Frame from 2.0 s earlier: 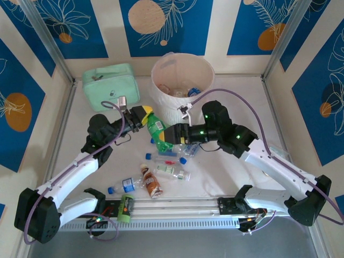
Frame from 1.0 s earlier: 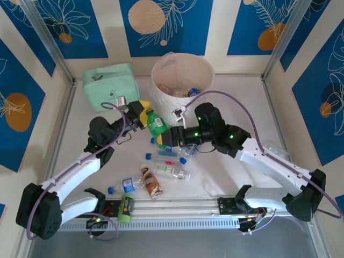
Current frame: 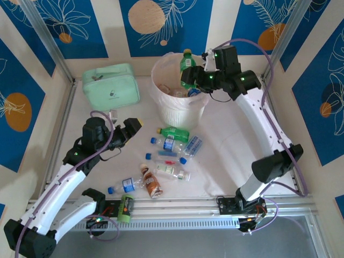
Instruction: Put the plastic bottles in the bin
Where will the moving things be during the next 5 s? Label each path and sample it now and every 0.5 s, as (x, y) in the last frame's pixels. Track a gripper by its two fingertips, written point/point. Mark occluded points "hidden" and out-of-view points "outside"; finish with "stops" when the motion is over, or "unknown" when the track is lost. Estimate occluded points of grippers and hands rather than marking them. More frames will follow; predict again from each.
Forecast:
green soda bottle: (188, 70) (186, 90) (186, 93) stops
clear bottle with pale blue label: (191, 149) (191, 149) (191, 149) (191, 149) (190, 148) (185, 143) (179, 138) (173, 134) (166, 134) (158, 134) (152, 132)
robot's left gripper: (132, 133)/(141, 123) (130, 136)/(140, 128) (129, 136)/(140, 127) (129, 136)/(140, 128) (129, 136)/(140, 128) (130, 136)/(141, 128) (134, 132)/(144, 123) (151, 117)/(153, 110) (159, 116)/(158, 112) (160, 113)/(158, 111) (158, 110)/(156, 108)
robot's right gripper: (182, 79)/(191, 83) (179, 87)/(194, 91) (187, 146)/(203, 150) (188, 142)/(204, 150) (188, 147)/(203, 155) (191, 150)/(200, 155) (186, 144)/(195, 148) (166, 135)/(173, 137) (156, 135)/(160, 135) (151, 135)/(155, 135) (150, 133)/(157, 134)

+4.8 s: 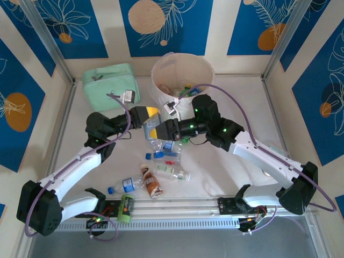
clear bottle with pale blue label: (154, 133) (150, 129) (147, 125) (151, 117) (155, 109) (160, 101) (190, 76) (199, 83) hidden hidden (197, 90)
robot's left gripper: (160, 112)/(157, 110) (152, 112)/(150, 107) (143, 108)/(141, 103) (143, 108)/(141, 103) (145, 109)/(142, 103) (140, 112)/(142, 104) (134, 127)/(141, 118) (130, 135)/(139, 125) (120, 142)/(130, 131) (115, 148)/(125, 135) (116, 150)/(125, 137)
robot's right gripper: (150, 135)/(154, 135) (154, 136)/(164, 135) (151, 146)/(160, 144) (153, 145)/(158, 144) (155, 143)/(159, 142) (164, 121)/(168, 121) (190, 85)/(195, 87) (191, 82)/(204, 88) (155, 140)/(168, 136) (157, 172)/(172, 164) (168, 174)/(183, 163)

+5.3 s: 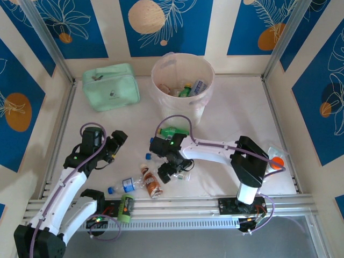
clear bottle with white and green label: (171, 172) (171, 173) (170, 170) (164, 159) (163, 119) (178, 76) (181, 78) (177, 84) stops
robot's left gripper: (117, 150)/(125, 137) (117, 149)/(125, 135) (119, 147)/(126, 134) (125, 135)/(130, 123) (134, 121)/(136, 113) (130, 129)/(135, 119) (129, 134)/(135, 123) (114, 141)/(123, 129) (98, 156)/(110, 142) (90, 165)/(100, 146) (90, 160)/(98, 142)
robot's right gripper: (169, 178)/(183, 167) (170, 179)/(182, 169) (171, 177)/(179, 170) (162, 165)/(171, 158) (152, 132)/(162, 129) (176, 72)/(186, 75) (175, 70)/(188, 78) (164, 79)/(180, 83) (145, 170)/(158, 158) (130, 181)/(141, 164) (131, 189)/(138, 170)

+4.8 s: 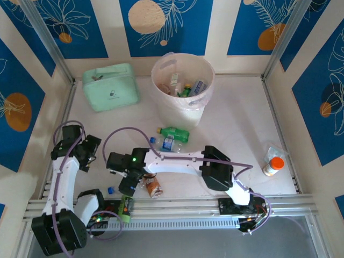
clear bottle with dark blue label: (127, 185) (129, 176) (128, 170) (127, 166) (126, 162) (131, 155) (140, 146) (149, 136) (153, 127) (154, 117) (164, 74)
robot's left gripper: (89, 163)/(97, 144) (91, 159)/(99, 140) (94, 158)/(101, 140) (95, 156)/(102, 139) (97, 156)/(103, 140) (99, 153)/(105, 137) (125, 138)/(129, 127) (133, 129)/(137, 120) (136, 126)/(137, 121) (137, 114)/(138, 110) (144, 62)/(145, 57)
robot's right gripper: (130, 188)/(138, 169) (133, 186)/(141, 168) (130, 176)/(140, 160) (128, 178)/(139, 163) (131, 170)/(140, 160) (134, 158)/(144, 150) (151, 145)/(163, 140) (156, 142)/(167, 138) (156, 144)/(168, 140) (163, 137)/(180, 132) (193, 136)/(210, 135)

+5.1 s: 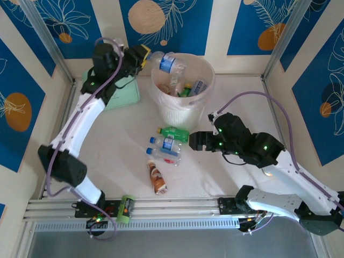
clear bottle with dark blue label: (167, 63) (191, 71) (191, 75) stops
brown coffee bottle: (157, 178) (154, 179) (153, 179) (154, 179) (156, 179) (156, 179) (156, 179) (155, 169) (151, 146) (152, 132) (154, 127)
robot's left gripper: (148, 55)/(149, 51) (169, 53)/(175, 44) (146, 70)/(158, 59) (126, 138)/(136, 131) (142, 158)/(151, 154) (145, 165)/(155, 160) (147, 168)/(155, 163) (147, 161)/(152, 158) (137, 128)/(140, 124) (143, 112)/(144, 108) (148, 110)/(147, 107)
robot's right gripper: (192, 139)/(210, 137) (189, 145)/(207, 144) (182, 150)/(200, 148) (181, 145)/(198, 143) (181, 146)/(198, 145) (183, 145)/(200, 144) (183, 145)/(200, 144) (182, 145)/(198, 144) (165, 143)/(180, 142) (154, 140)/(167, 139) (153, 140)/(162, 139)

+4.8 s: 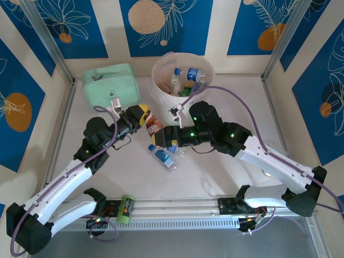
brown coffee bottle: (154, 128) (154, 125) (159, 113) (166, 99) (171, 87) stops
robot's left gripper: (147, 110)/(147, 107) (147, 114)/(147, 104) (120, 114)/(131, 104) (122, 124)/(135, 115) (127, 129)/(138, 120) (135, 141)/(144, 132) (146, 147)/(154, 140) (149, 150)/(157, 143) (153, 151)/(158, 147) (152, 151)/(156, 148) (139, 132)/(142, 128)
robot's right gripper: (152, 140)/(164, 139) (154, 137)/(162, 137) (169, 89)/(178, 91) (169, 85)/(179, 86) (165, 84)/(181, 83) (175, 128)/(191, 125) (179, 143)/(194, 143) (178, 141)/(192, 141) (178, 141)/(192, 142) (177, 140)/(190, 140) (169, 134)/(182, 133)

